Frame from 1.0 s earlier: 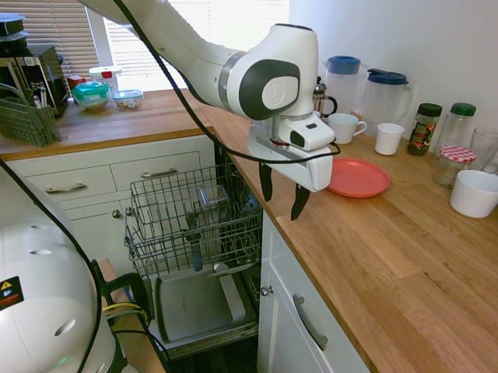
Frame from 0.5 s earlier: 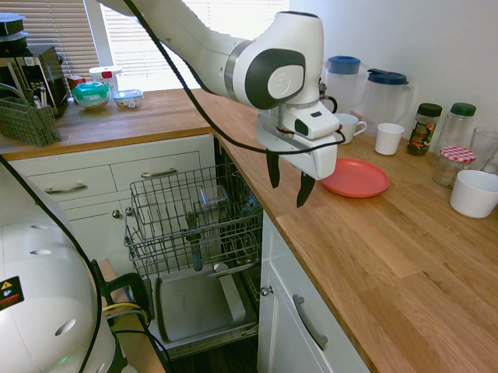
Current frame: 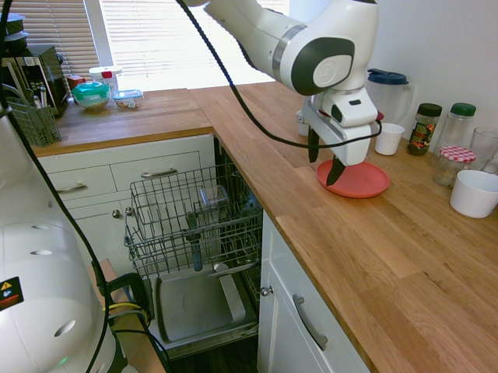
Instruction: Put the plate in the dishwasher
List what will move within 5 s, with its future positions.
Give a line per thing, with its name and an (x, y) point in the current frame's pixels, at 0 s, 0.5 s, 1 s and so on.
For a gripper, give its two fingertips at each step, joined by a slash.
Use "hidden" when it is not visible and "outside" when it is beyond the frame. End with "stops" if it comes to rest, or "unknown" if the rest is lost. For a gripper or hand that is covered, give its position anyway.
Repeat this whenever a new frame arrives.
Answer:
red plate: (352, 178) (352, 178) (352, 178) (352, 178) (352, 178) (352, 177) (361, 176) (350, 151) (306, 118) (260, 116) (248, 121)
gripper: (331, 183)/(316, 162) (356, 189)/(347, 164) (368, 199)/(363, 174) (369, 204)/(366, 179) (369, 204)/(366, 183) (369, 203)/(368, 190) (370, 195)/(370, 195) (375, 166)/(375, 166) (325, 100)/(325, 100) (279, 94)/(279, 94) (274, 91)/(274, 91)

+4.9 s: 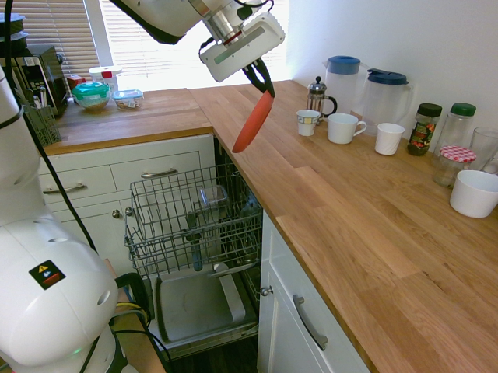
red plate: (254, 122) (233, 118) (214, 135) (196, 154) (187, 173) (185, 178) (182, 183) (180, 187) (177, 195) (169, 204) (169, 206)
gripper: (273, 94)/(273, 94) (251, 85)/(251, 85) (209, 107)/(209, 107) (194, 132)/(194, 132) (190, 147)/(190, 147) (190, 154)/(190, 154) (182, 154)/(182, 154) (182, 160)/(182, 160) (180, 168)/(180, 168) (178, 179)/(178, 179) (177, 180)/(177, 180)

